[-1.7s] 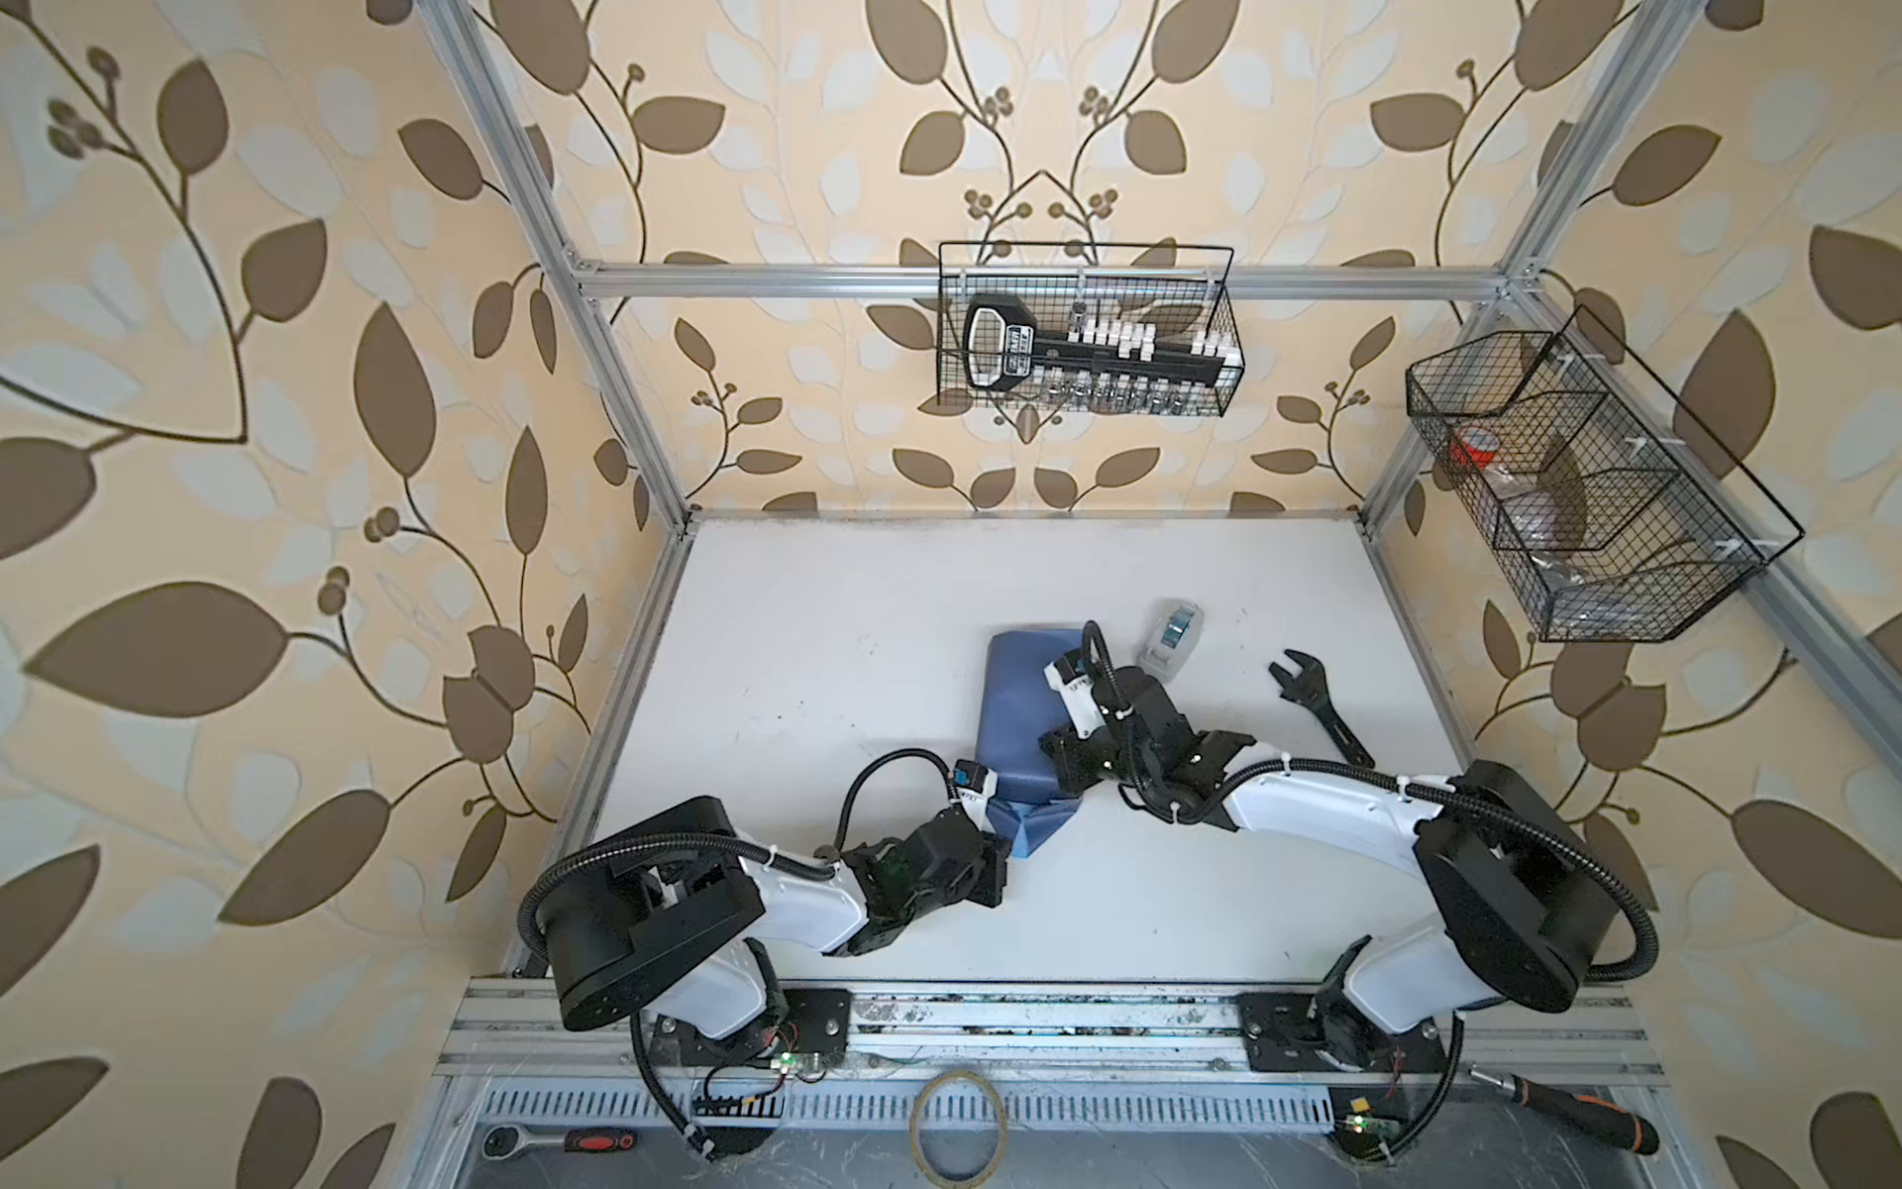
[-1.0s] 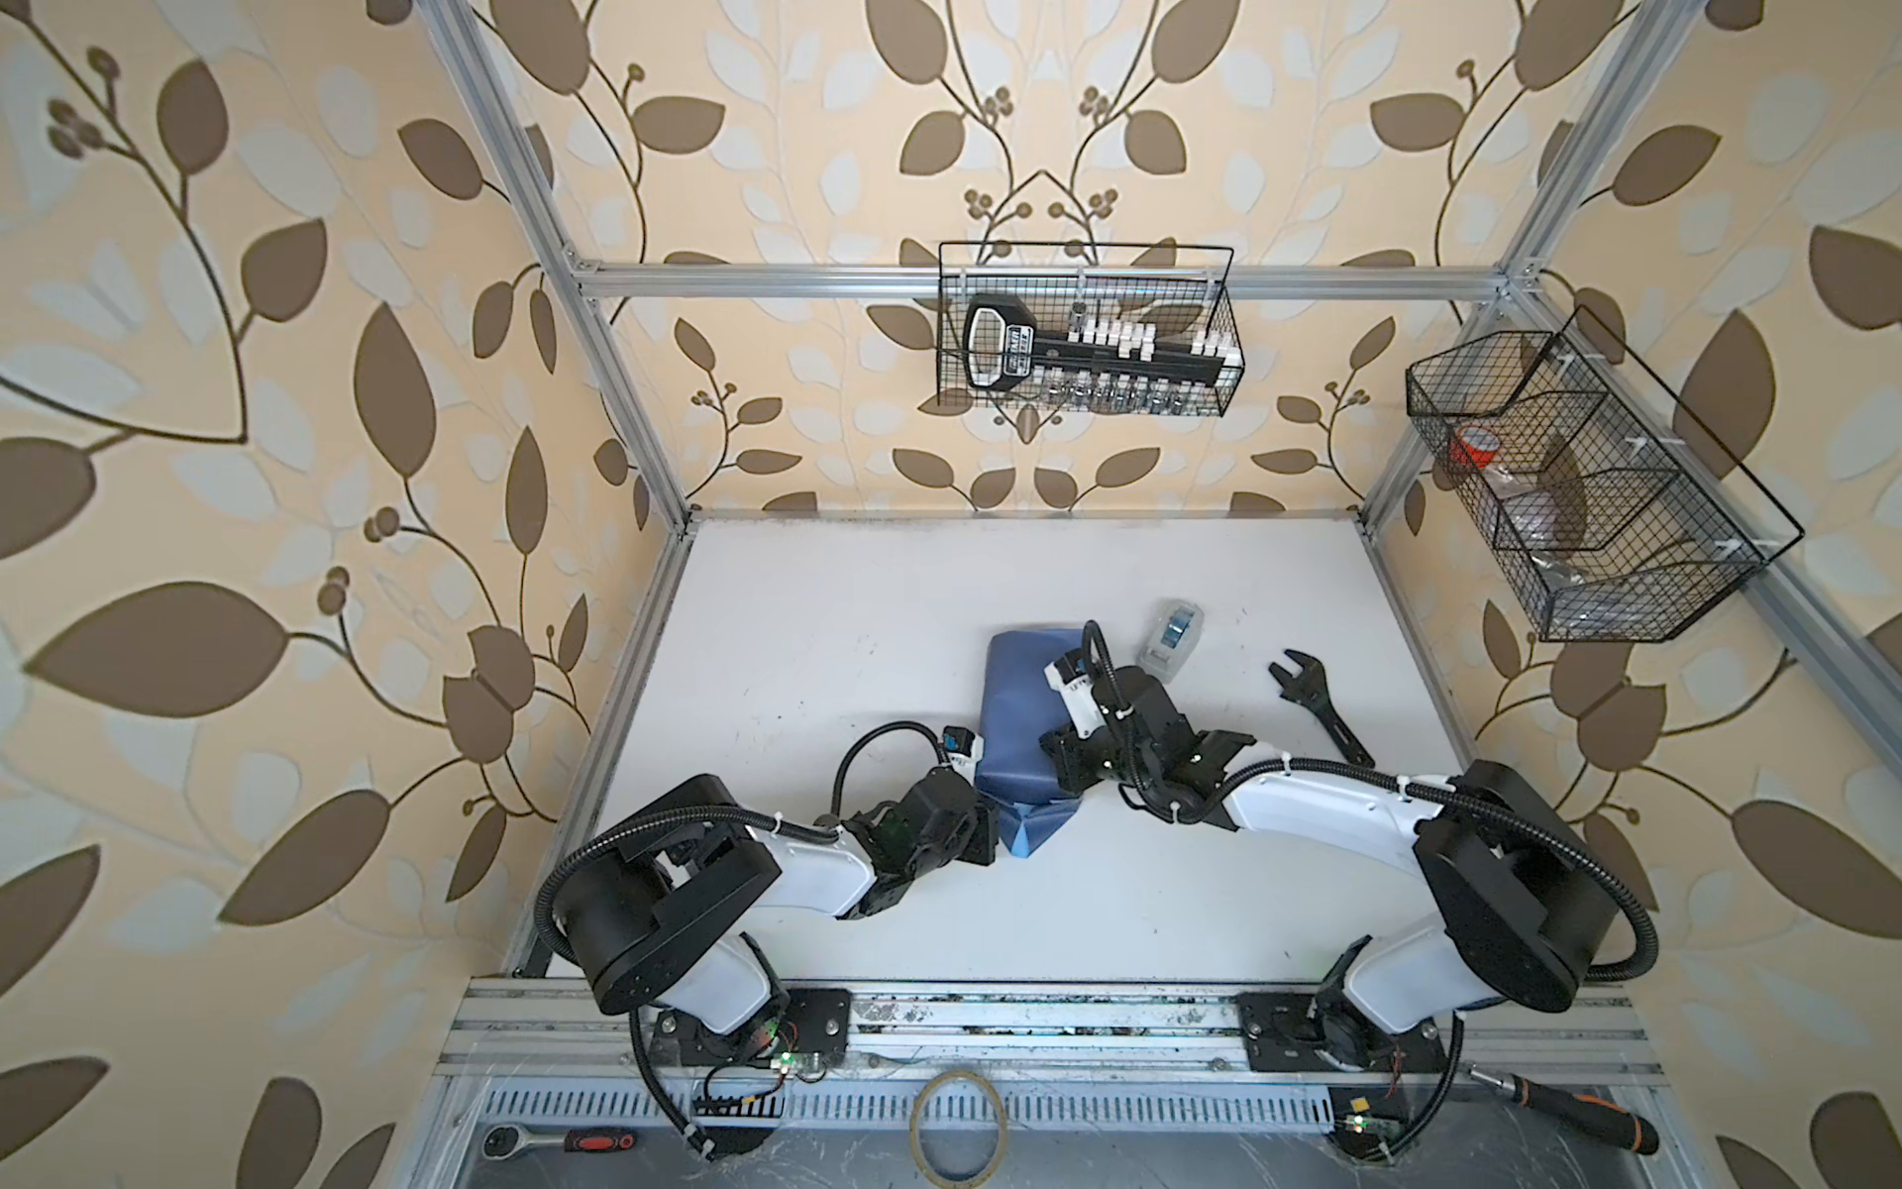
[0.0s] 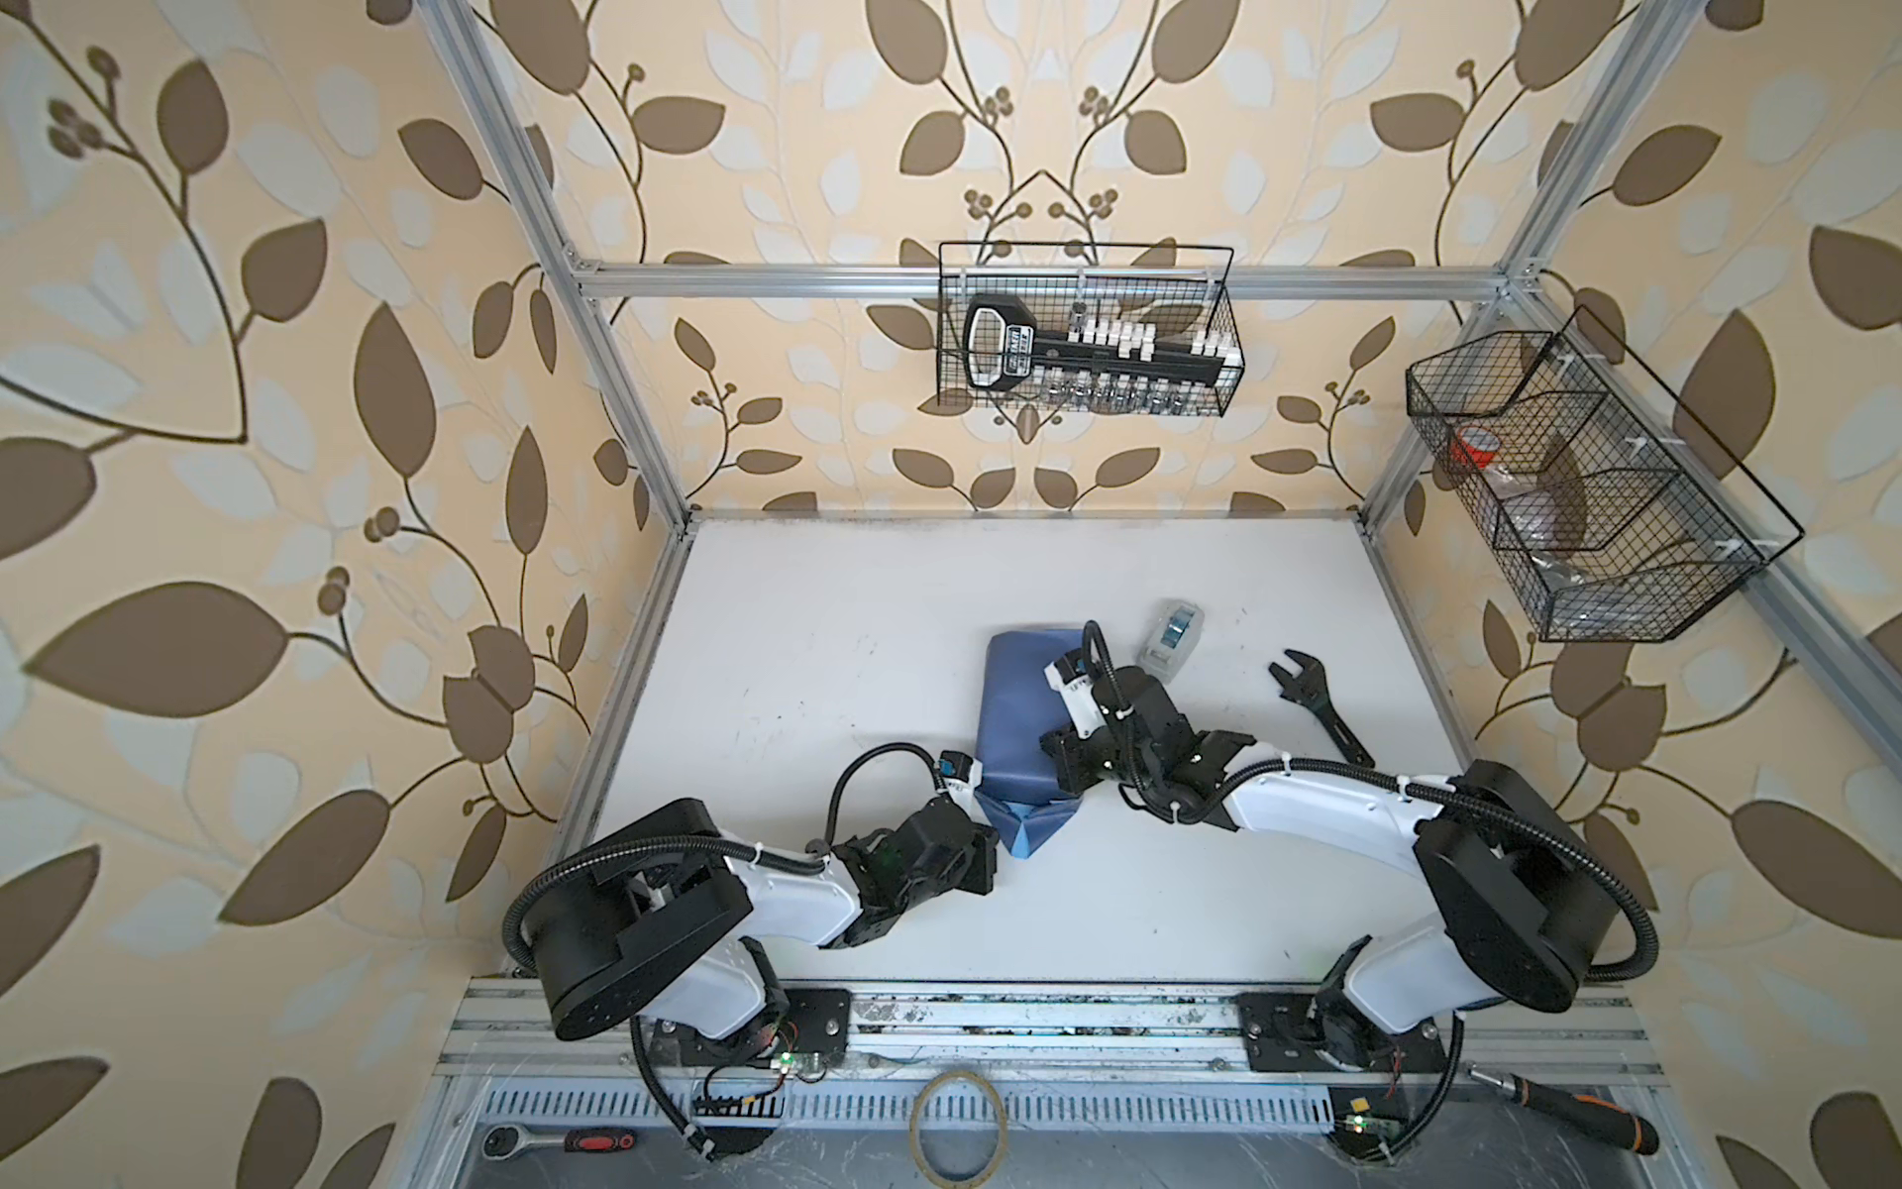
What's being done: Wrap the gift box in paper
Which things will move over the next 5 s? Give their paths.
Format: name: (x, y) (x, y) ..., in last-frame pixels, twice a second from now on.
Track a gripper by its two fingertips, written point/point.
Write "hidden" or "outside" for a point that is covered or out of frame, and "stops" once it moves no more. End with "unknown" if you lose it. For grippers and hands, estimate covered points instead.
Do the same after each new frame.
robot's left gripper: (992, 834)/(994, 834) (983, 811)/(986, 811) (996, 816)/(998, 817) (981, 832)/(996, 835) (935, 814)/(974, 817) (924, 764)/(965, 756) (953, 775)/(992, 771) (970, 785)/(1000, 799) stops
robot's right gripper: (1041, 745)/(1043, 744) (1041, 745)/(1043, 744) (1042, 745)/(1044, 744) (1039, 749)/(1049, 745) (1059, 815)/(1082, 800) (1071, 817)/(1081, 813) (1093, 784)/(1104, 782) (1082, 822)/(1103, 820) (1073, 841)/(1097, 838) (1072, 833)/(1083, 831) (1080, 832)/(1082, 831)

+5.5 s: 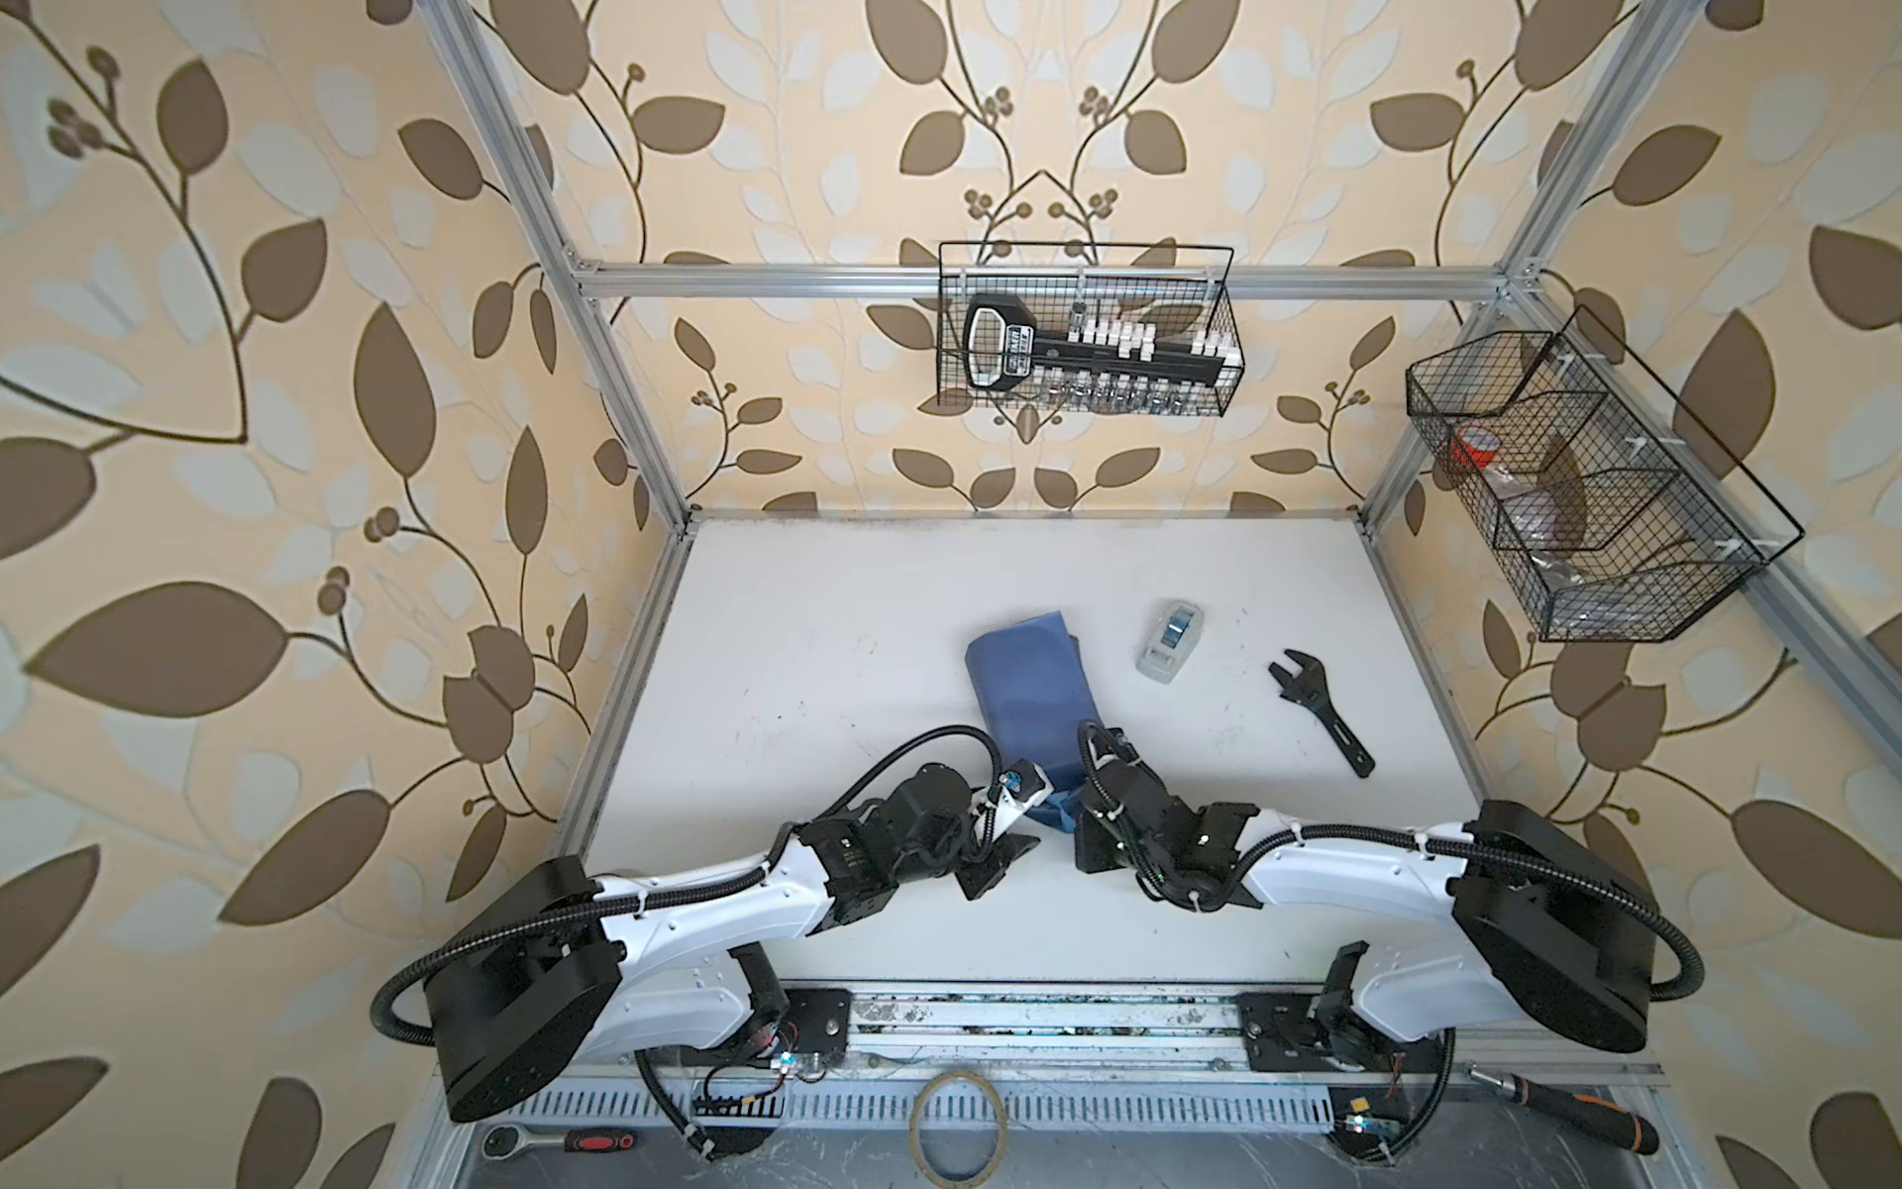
robot's left gripper: (1019, 813)/(1036, 842) (1036, 829)/(1045, 863) (1042, 825)/(1046, 852) (1049, 826)/(1052, 846) (1039, 827)/(1041, 847) (1045, 820)/(1047, 839) stops
robot's right gripper: (1079, 825)/(1081, 825) (1076, 820)/(1078, 820) (1076, 820)/(1078, 820) (1086, 827)/(1088, 827) (1079, 819)/(1080, 819) (1076, 819)/(1078, 819) (1081, 823)/(1083, 823) (1084, 823)/(1086, 823) (1085, 821)/(1087, 821) (1101, 775)/(1122, 778) (1075, 725)/(1121, 724)

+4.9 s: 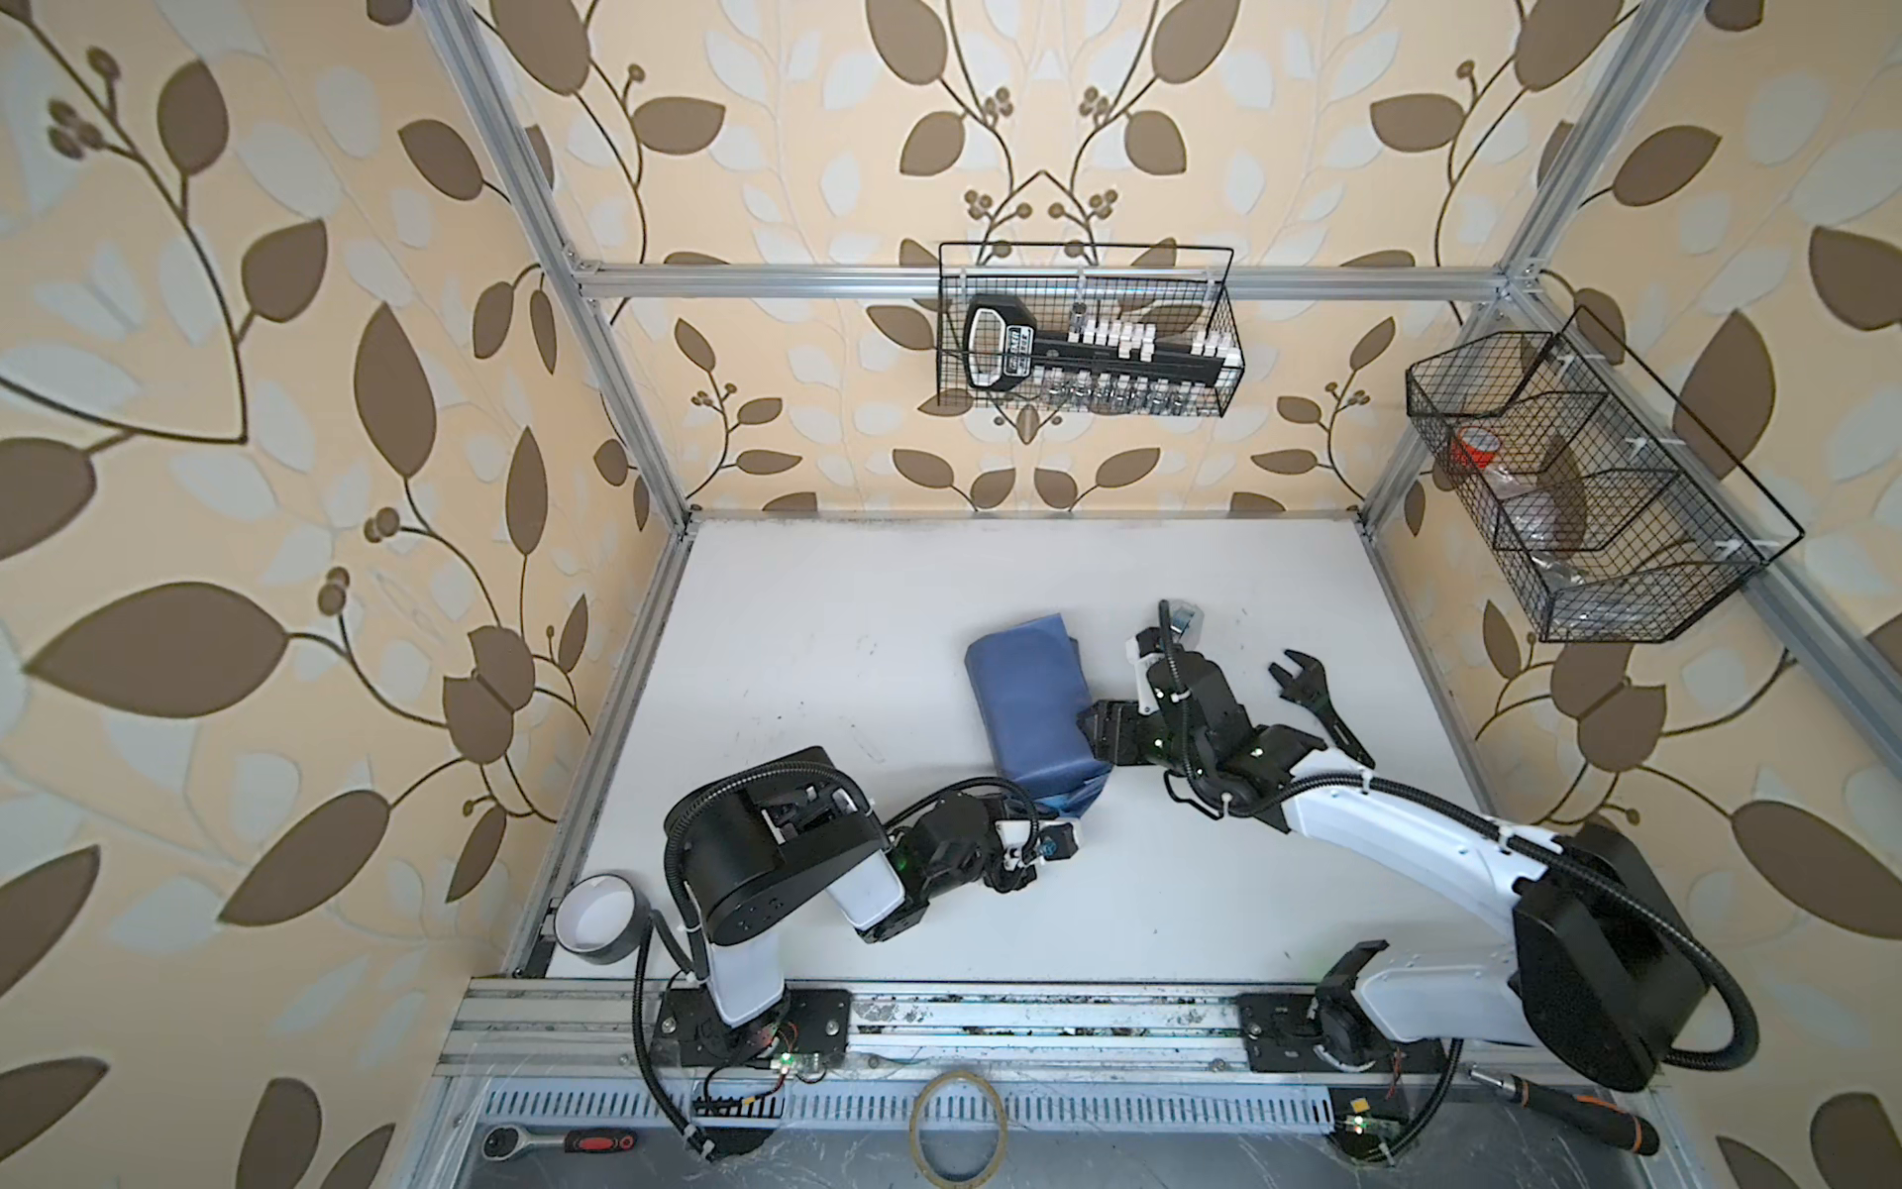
robot's left gripper: (1054, 817)/(1054, 819) (1048, 809)/(1049, 811) (1045, 797)/(1046, 799) (1038, 792)/(1039, 794) stops
robot's right gripper: (1080, 719)/(1125, 719) (1075, 733)/(1121, 731) (1076, 737)/(1119, 734) (1072, 754)/(1116, 749) (1078, 759)/(1123, 751) (1077, 760)/(1122, 751) (1080, 774)/(1131, 754) (1062, 827)/(1120, 796) (1055, 812)/(1106, 782) (1055, 805)/(1099, 777) (1060, 798)/(1097, 775)

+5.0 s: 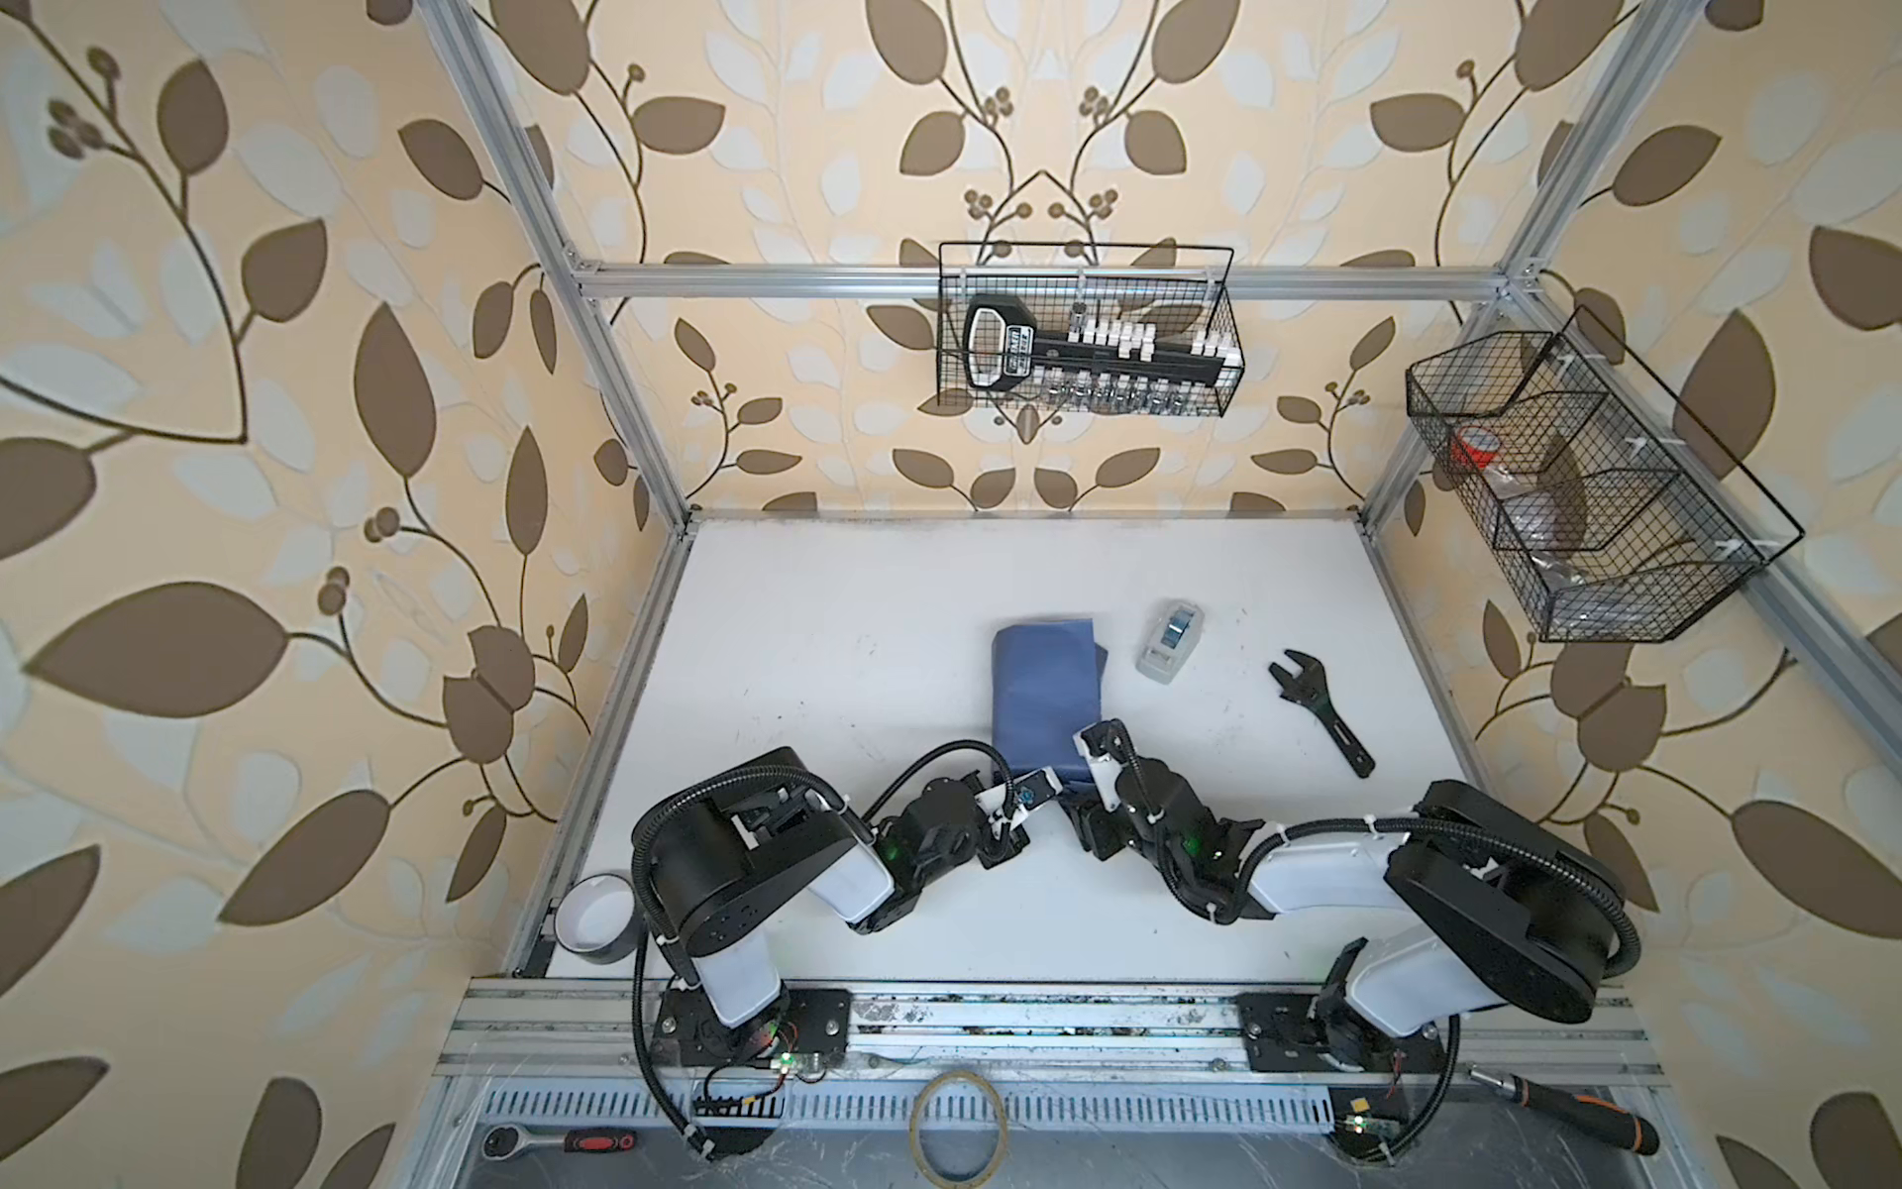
robot's left gripper: (1033, 786)/(1035, 788) (1034, 787)/(1039, 794) (1033, 771)/(1046, 796) (1014, 736)/(1044, 800) (1006, 743)/(1025, 813) (1019, 735)/(1033, 805) stops
robot's right gripper: (1060, 798)/(1097, 775) (1062, 795)/(1097, 774) (1063, 795)/(1097, 774) (1064, 794)/(1097, 774) (1065, 793)/(1097, 774) (1065, 791)/(1097, 773) (1067, 790)/(1097, 772) (1068, 784)/(1106, 764) (1080, 736)/(1130, 726) (1048, 700)/(1085, 698) (1046, 697)/(1078, 694)

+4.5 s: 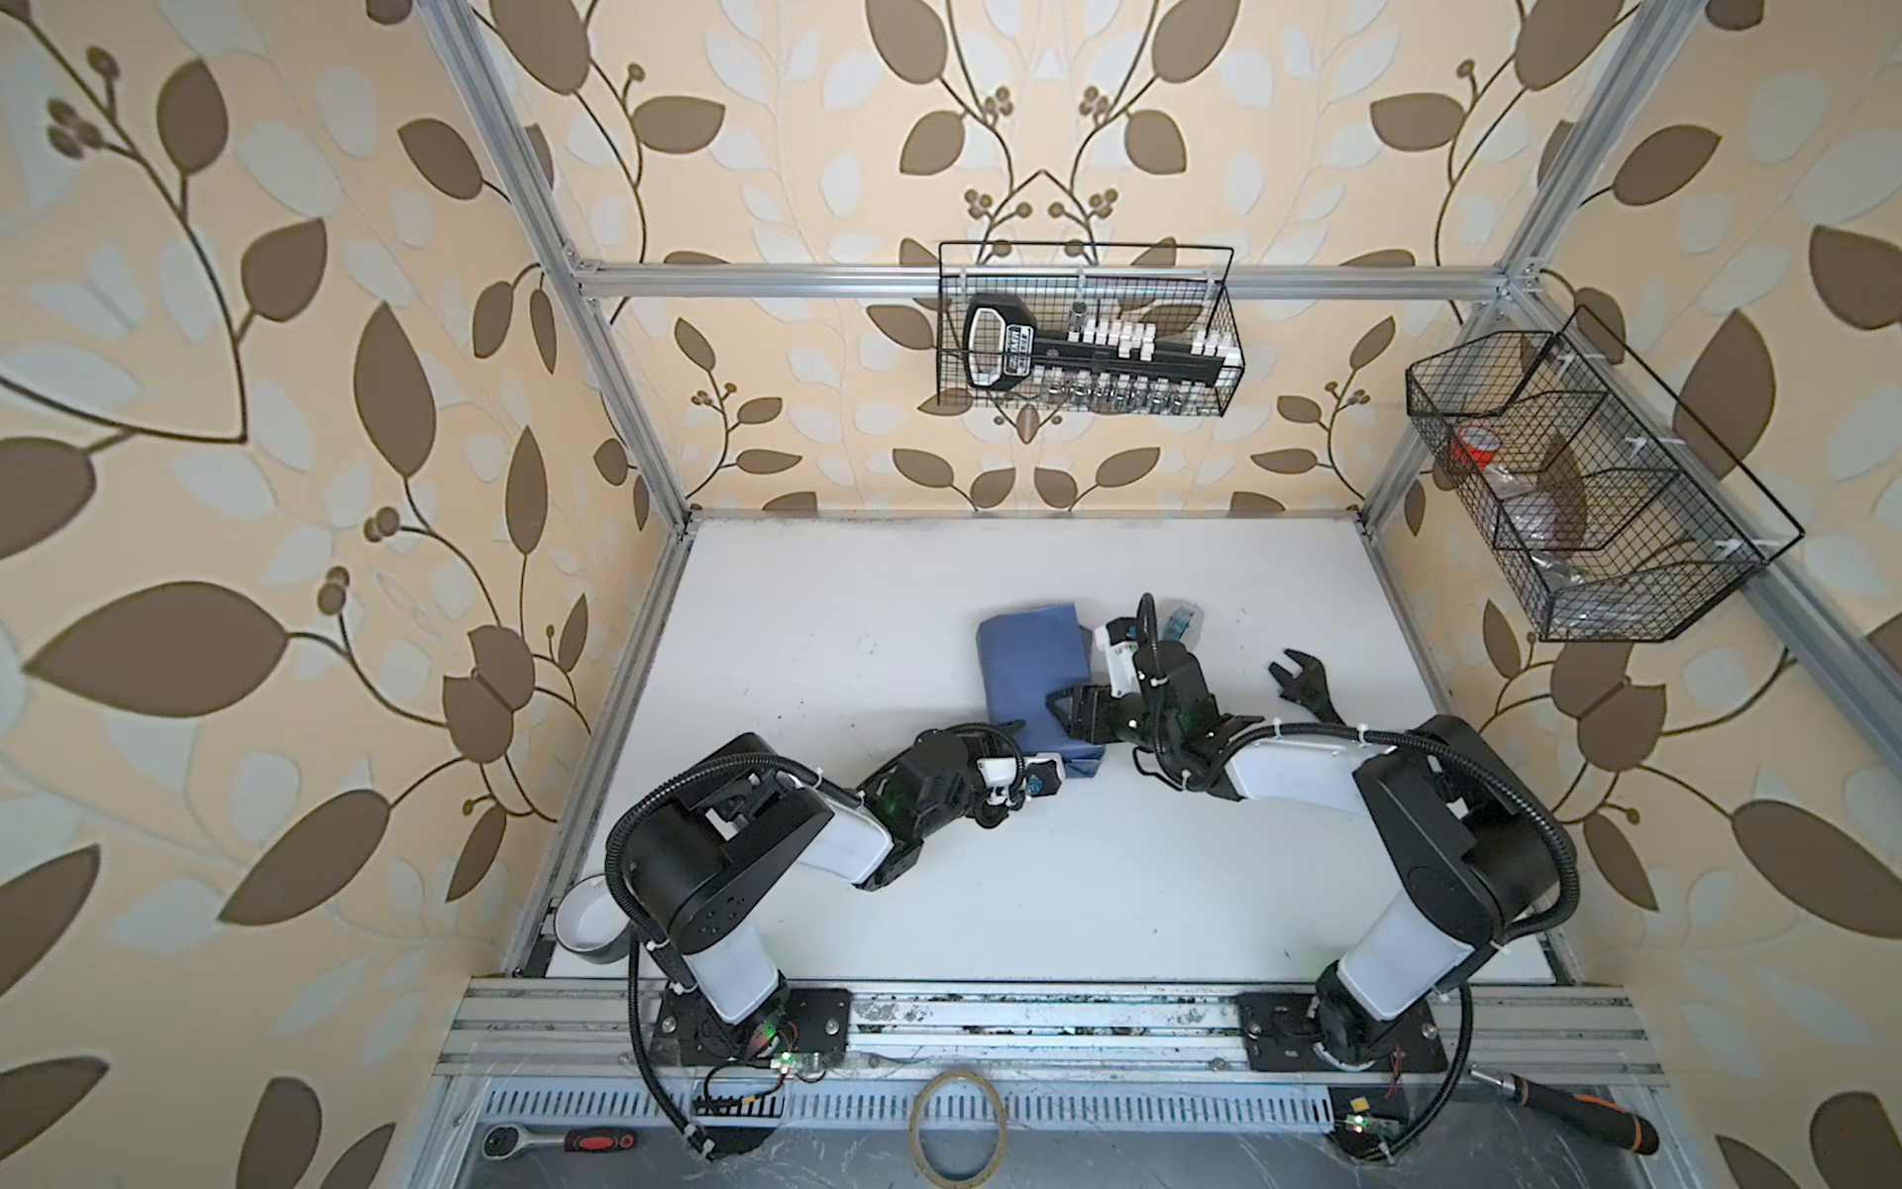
robot's right gripper: (1048, 702)/(1087, 700) (1045, 696)/(1077, 692) (1051, 711)/(1082, 710) (1055, 716)/(1088, 716) (1105, 672)/(1142, 676) (1166, 643)/(1203, 659) (1157, 643)/(1182, 657) (1153, 643)/(1174, 657) (1157, 638)/(1168, 648) stops

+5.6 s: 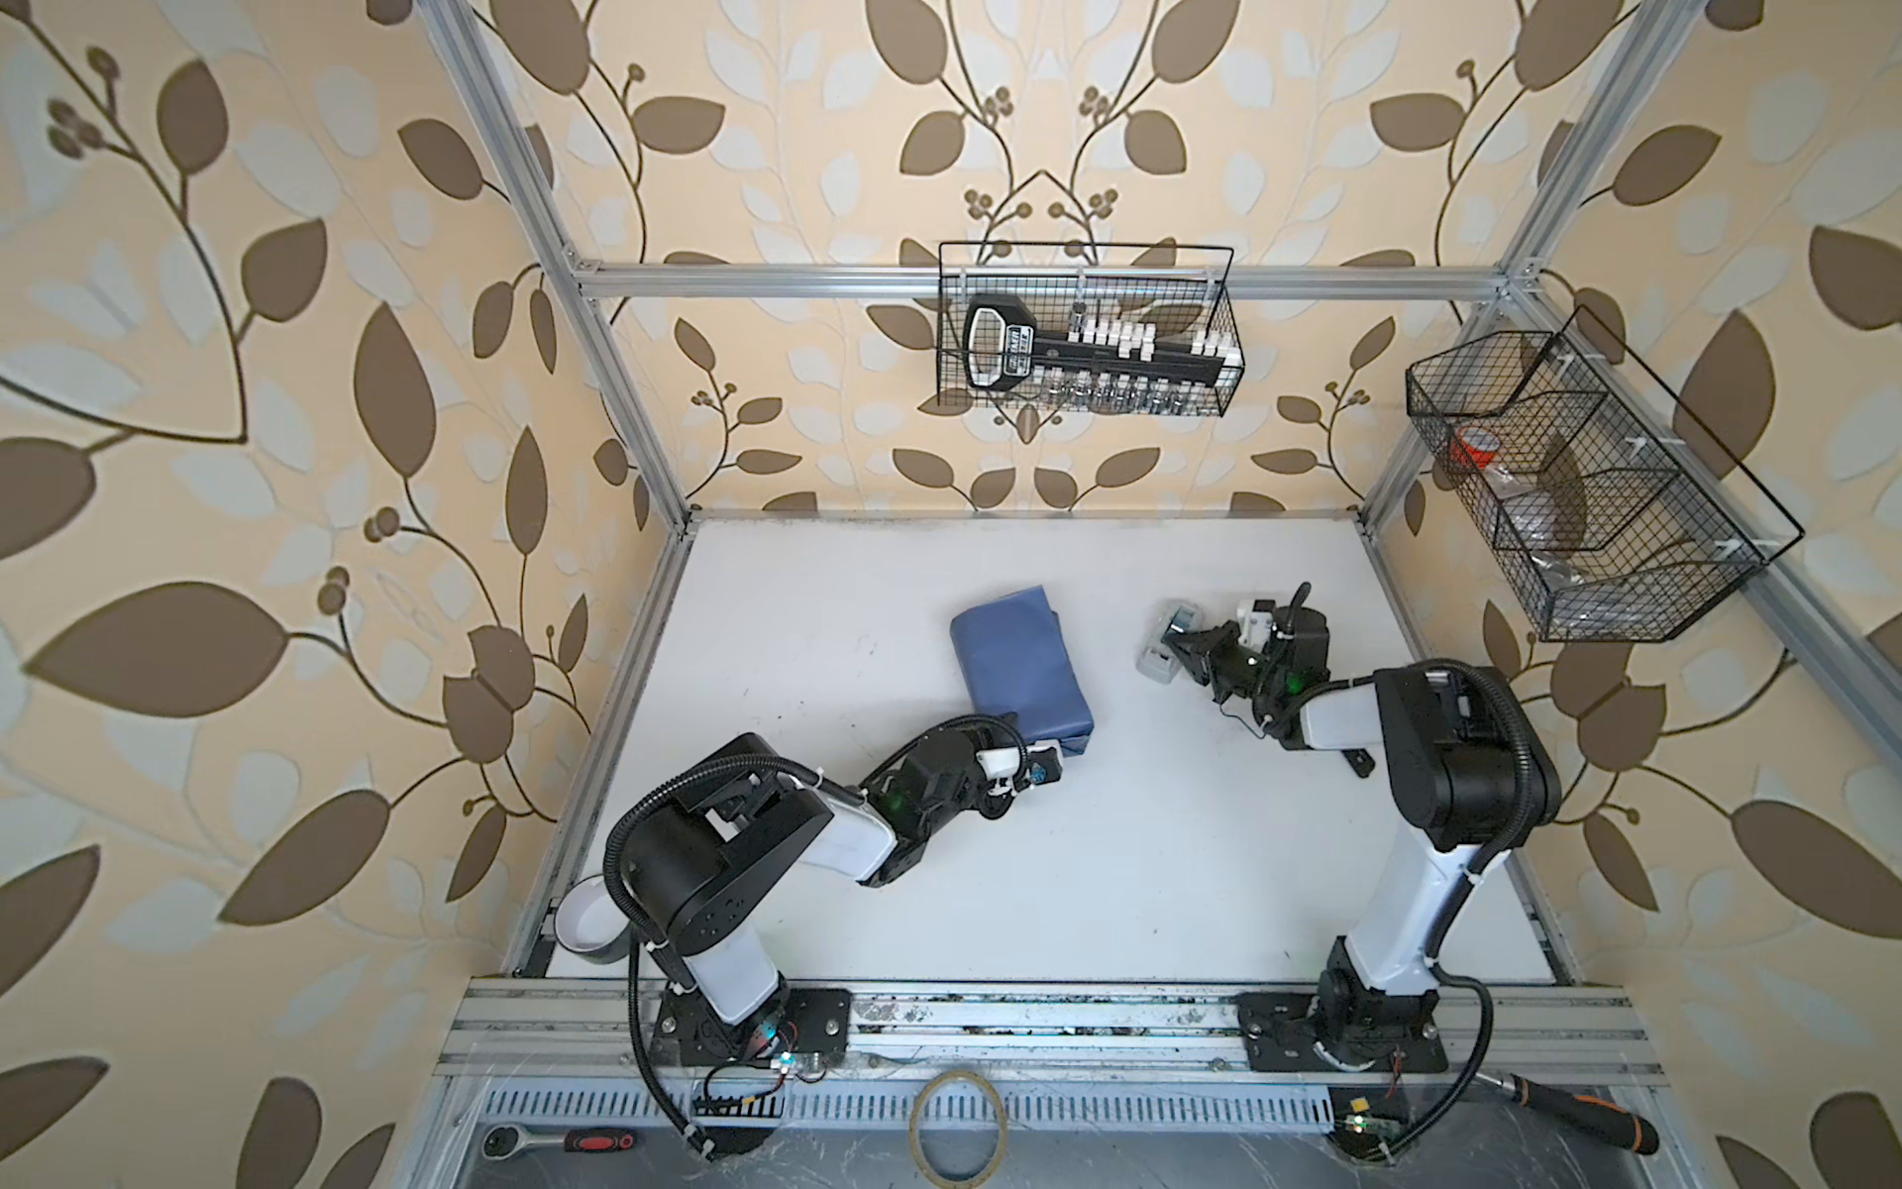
robot's right gripper: (1167, 637)/(1168, 638) (1164, 643)/(1164, 644) (1149, 667)/(1150, 668) (1150, 683)/(1151, 684) (1155, 689)/(1156, 691) (1170, 696)/(1171, 697) (1095, 750)/(1095, 750) (1054, 773)/(1054, 773) (1041, 757)/(1042, 757) stops

